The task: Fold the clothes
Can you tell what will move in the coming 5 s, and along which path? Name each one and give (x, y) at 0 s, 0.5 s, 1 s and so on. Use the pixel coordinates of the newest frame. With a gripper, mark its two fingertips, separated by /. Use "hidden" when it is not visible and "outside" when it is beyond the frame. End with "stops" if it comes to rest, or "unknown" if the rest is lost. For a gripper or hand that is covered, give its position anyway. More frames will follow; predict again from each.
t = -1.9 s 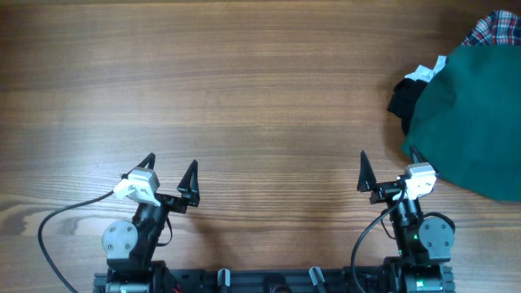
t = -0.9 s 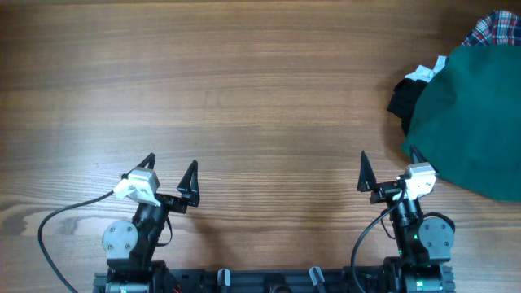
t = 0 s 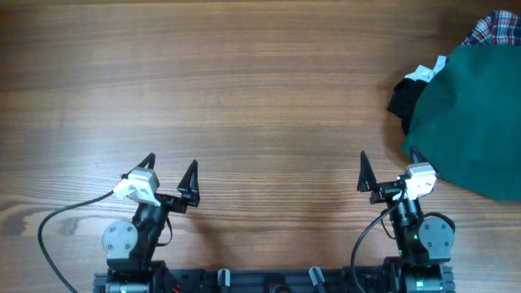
robot's left gripper: (154, 154)/(194, 160) (154, 154)/(193, 160) (154, 154)/(193, 160) (154, 154)/(193, 160) (154, 154)/(194, 160) (155, 154)/(194, 161) (155, 154)/(194, 160) (156, 154)/(194, 159) (157, 153)/(194, 158) (157, 141)/(194, 144) (167, 114)/(203, 111)
robot's right gripper: (364, 153)/(408, 145) (364, 153)/(408, 145) (364, 153)/(408, 145) (364, 153)/(408, 145) (364, 153)/(408, 145) (364, 152)/(408, 145) (367, 149)/(410, 143) (366, 149)/(409, 142) (366, 149)/(409, 142) (358, 141)/(398, 135) (353, 98)/(393, 97)

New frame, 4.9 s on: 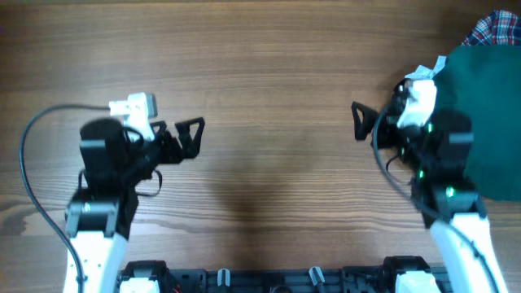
dark green garment: (474, 122) (474, 122) (474, 122) (474, 122) (474, 122) (474, 122) (474, 122) (474, 122) (471, 119) (444, 102) (386, 99)
robot's left gripper: (166, 122)/(201, 120) (174, 93)/(209, 91) (218, 87)/(254, 89) (214, 72)/(252, 69) (213, 72)/(251, 68) (212, 73)/(251, 70) (212, 73)/(251, 70) (212, 74)/(251, 71) (211, 74)/(250, 71) (209, 63)/(248, 60) (191, 62)/(229, 56)
robot's right gripper: (354, 104)/(394, 101) (350, 95)/(389, 92) (377, 79)/(422, 84) (481, 79)/(515, 110) outside outside outside outside outside (447, 5)/(447, 6) (342, 8)/(342, 8)

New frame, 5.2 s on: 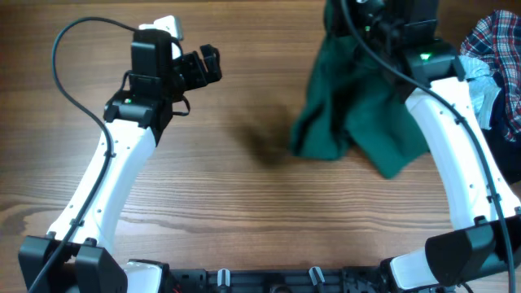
dark green garment: (362, 98) (308, 101) (298, 101) (297, 101) (296, 99) (296, 99) (297, 99) (298, 99) (290, 98) (277, 97) (267, 96)
robot's left gripper: (177, 62)/(216, 53) (149, 69)/(188, 55) (147, 75)/(187, 61) (151, 78)/(190, 65) (180, 71)/(218, 64) (216, 69)/(252, 67) (228, 55)/(262, 69) (246, 62)/(275, 85) (243, 56)/(268, 75) (228, 55)/(228, 55) (152, 51)/(179, 46)
robot's right gripper: outside (258, 16)/(258, 16) (230, 14)/(241, 10) (231, 21)/(268, 9) outside (346, 29)/(387, 32) (349, 32)/(390, 36) (346, 37)/(385, 42) stops

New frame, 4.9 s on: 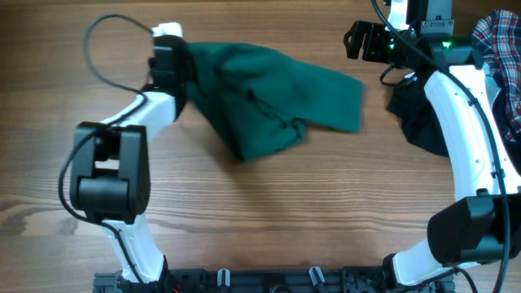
dark green garment: (267, 95) (265, 97) (265, 97) (265, 97) (265, 97) (266, 97) (268, 98) (259, 101) (250, 104) stops
robot's left gripper: (167, 52)/(176, 51) (170, 75)/(205, 70) (195, 123)/(232, 118) (211, 141)/(245, 133) (218, 130)/(248, 123) (229, 127)/(250, 122) (244, 127)/(250, 125) (221, 118)/(221, 118) (193, 91)/(193, 91) (189, 90)/(189, 90) (188, 90)/(188, 90)
robot's right gripper: (346, 40)/(385, 44) (343, 47)/(382, 49) (336, 79)/(373, 82) (334, 80)/(370, 82) (329, 83)/(363, 85) (327, 81)/(361, 83) (327, 79)/(361, 81) (327, 82)/(360, 84) (285, 117)/(310, 113) (266, 141)/(290, 146) (263, 131)/(282, 141)

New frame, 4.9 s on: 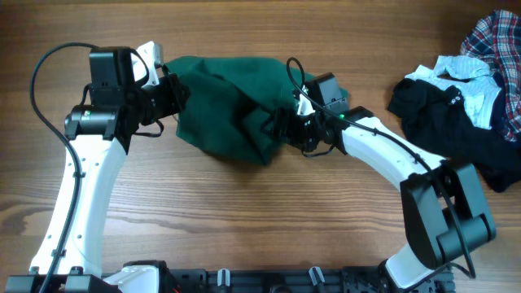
robot's left gripper: (188, 90)/(188, 90) (188, 90)/(188, 90) (185, 90)/(185, 90) (182, 83)/(182, 83) (148, 66)/(148, 66) (141, 73)/(148, 69) (195, 144)/(201, 141) (204, 163)/(211, 158) (202, 164)/(215, 155) (203, 156)/(215, 149) (209, 150)/(220, 142)
robot's right gripper: (262, 130)/(283, 140) (260, 130)/(276, 135) (269, 131)/(270, 131) (317, 82)/(317, 82) (352, 66)/(352, 66) (365, 60)/(365, 60) stops

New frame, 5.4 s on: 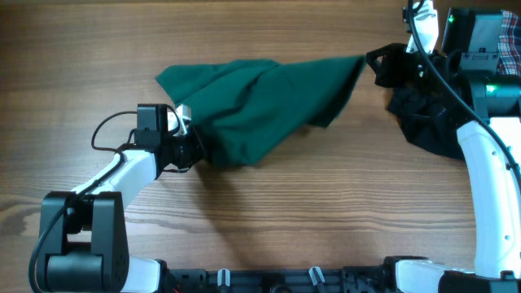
dark green garment: (258, 103) (271, 111) (266, 112) (261, 112) (259, 112) (257, 112) (254, 112) (253, 106) (256, 98) (260, 89) (252, 82)
robot's left gripper: (217, 143)/(217, 143) (214, 114)/(214, 114) (190, 105)/(190, 105) (172, 102)/(172, 102) (169, 102)/(169, 102) (169, 104)/(169, 104) (169, 104)/(169, 104) (161, 91)/(161, 91) (148, 79)/(148, 79) (145, 57)/(145, 57) (116, 28)/(116, 28)
robot's right gripper: (368, 57)/(368, 57) (368, 64)/(368, 64) (349, 101)/(367, 105) (339, 119)/(363, 126) (337, 152)/(359, 159) (329, 155)/(342, 163) (322, 162)/(322, 162) (332, 120)/(333, 120) (351, 100)/(351, 100) (374, 66)/(374, 66) (401, 41)/(401, 41)

